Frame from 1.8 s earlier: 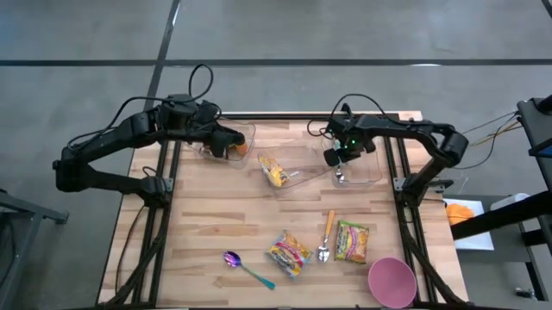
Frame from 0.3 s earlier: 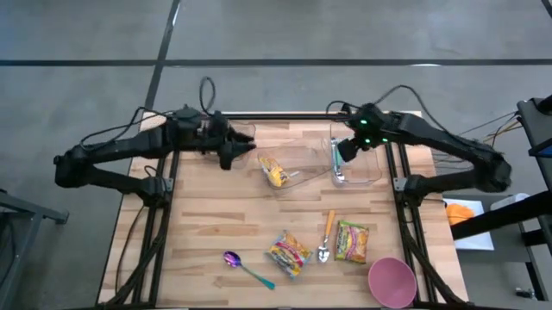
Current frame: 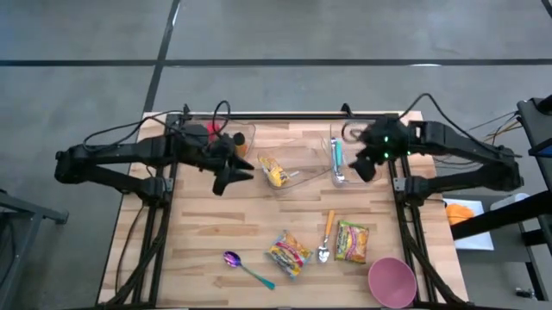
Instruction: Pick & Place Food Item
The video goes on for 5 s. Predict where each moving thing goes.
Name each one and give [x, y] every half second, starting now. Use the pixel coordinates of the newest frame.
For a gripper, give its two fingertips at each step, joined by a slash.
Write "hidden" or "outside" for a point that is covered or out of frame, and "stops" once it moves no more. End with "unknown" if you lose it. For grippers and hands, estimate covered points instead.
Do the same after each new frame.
green snack packet: [352, 242] [352, 242] [352, 242] [352, 242] [349, 244] [348, 247] [346, 250] [335, 219] [322, 172] [312, 157] [308, 154]
robot's left gripper: [254, 170]/[253, 178] [248, 184]/[248, 192] [249, 185]/[248, 194] [249, 186]/[248, 194] [249, 186]/[248, 194] [248, 186]/[248, 194] [248, 186]/[248, 194] [248, 186]/[248, 194] [248, 186]/[248, 194] [252, 174]/[254, 182] [254, 168]/[255, 176]
robot's right gripper: [348, 166]/[354, 157] [360, 208]/[365, 196] [364, 229]/[369, 218] [361, 234]/[367, 225] [355, 236]/[360, 228] [354, 235]/[356, 231] [353, 234]/[353, 234] [349, 217]/[349, 216] [335, 168]/[335, 168] [321, 143]/[321, 143] [317, 151]/[317, 151]

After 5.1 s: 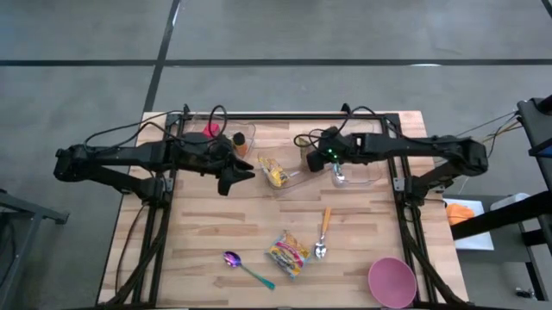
robot's right gripper: [318, 152]/[318, 152] [322, 155]/[322, 155] [322, 155]/[322, 155] [322, 155]/[322, 155] [319, 157]/[324, 153] [314, 152]/[323, 145] [320, 173]/[326, 161] [333, 203]/[336, 191] [332, 215]/[342, 209] [322, 225]/[334, 222] [318, 225]/[330, 225]

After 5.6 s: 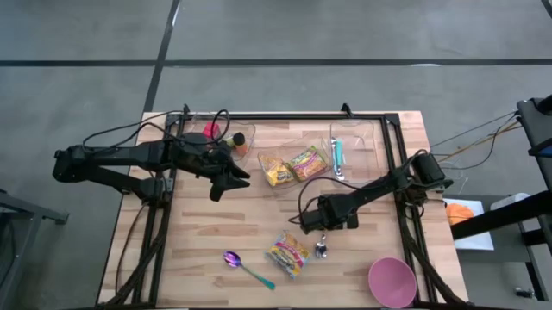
orange-handled spoon: [323, 235] [326, 234] [329, 230] [344, 199] [356, 158] [355, 141] [345, 145] [340, 153] [340, 159] stops
robot's left gripper: [250, 178]/[250, 186] [250, 177]/[250, 185] [250, 177]/[250, 185] [250, 176]/[250, 183] [250, 174]/[251, 181] [250, 170]/[251, 177] stops
robot's right gripper: [323, 226]/[328, 225] [325, 226]/[326, 225] [325, 219]/[327, 219] [340, 184]/[342, 184] [353, 148]/[355, 147] [351, 134]/[353, 133] [341, 139]/[343, 139] [339, 148]/[340, 148] [338, 150]/[339, 150] stops

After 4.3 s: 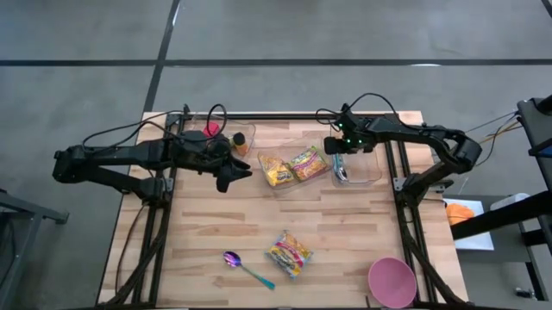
blue and yellow snack packet: [289, 254] [289, 254] [289, 254] [289, 254] [289, 254] [289, 254] [289, 254] [289, 254] [288, 254] [289, 250] [295, 235]
robot's left gripper: [250, 167]/[252, 174] [250, 167]/[252, 174] [250, 167]/[252, 174] [250, 167]/[252, 174] [247, 181]/[250, 186] [253, 204]/[254, 208] [249, 201]/[249, 205] [247, 197]/[246, 201] stops
robot's right gripper: [336, 151]/[338, 151] [336, 151]/[338, 151] [331, 149]/[342, 148] [333, 148]/[342, 144] [329, 201]/[334, 192] [317, 242]/[321, 229] [302, 252]/[307, 238] [303, 256]/[308, 243] [302, 255]/[305, 246] [303, 252]/[303, 252] [303, 239]/[303, 239]

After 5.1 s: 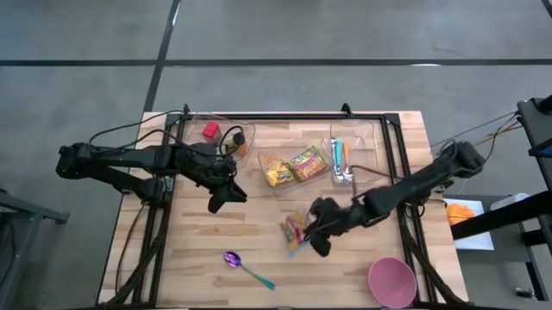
blue and yellow snack packet: [297, 232] [299, 182] [299, 161] [298, 162] stops
robot's left gripper: [246, 197]/[246, 201] [247, 194]/[247, 198] [259, 164]/[260, 168] [258, 160]/[259, 163] [257, 162]/[258, 165] [257, 162]/[258, 165] [255, 169]/[256, 172] [251, 191]/[250, 196] [247, 224]/[245, 232] [243, 243]/[234, 257] [244, 256]/[236, 270]
robot's right gripper: [304, 231]/[304, 231] [309, 175]/[309, 175] [308, 156]/[308, 156] [304, 158]/[304, 158] [302, 165]/[302, 165] [303, 165]/[303, 165] [305, 164]/[306, 162] [309, 154]/[315, 147] [319, 150]/[324, 143] [319, 160]/[325, 153] [321, 160]/[326, 153]

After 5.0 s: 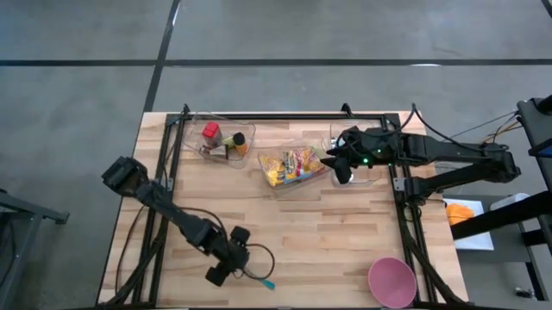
iridescent metal spoon: [248, 270] [248, 270] [248, 270] [248, 263] [257, 230] [272, 177] [279, 153] [280, 155] stops
robot's left gripper: [244, 256]/[236, 270] [251, 263]/[244, 275] [248, 268]/[245, 273] [243, 265]/[243, 265] [256, 234]/[256, 235] [277, 166]/[277, 167] [278, 156]/[278, 156] [278, 159]/[279, 159] stops
robot's right gripper: [321, 160]/[326, 153] [320, 165]/[325, 157] [320, 166]/[325, 159] [323, 167]/[327, 159] [334, 161]/[338, 154] [331, 150]/[339, 148] [306, 144]/[314, 145] [291, 138]/[298, 139] [290, 134]/[298, 136] [291, 133]/[292, 133] [292, 134]/[292, 134]

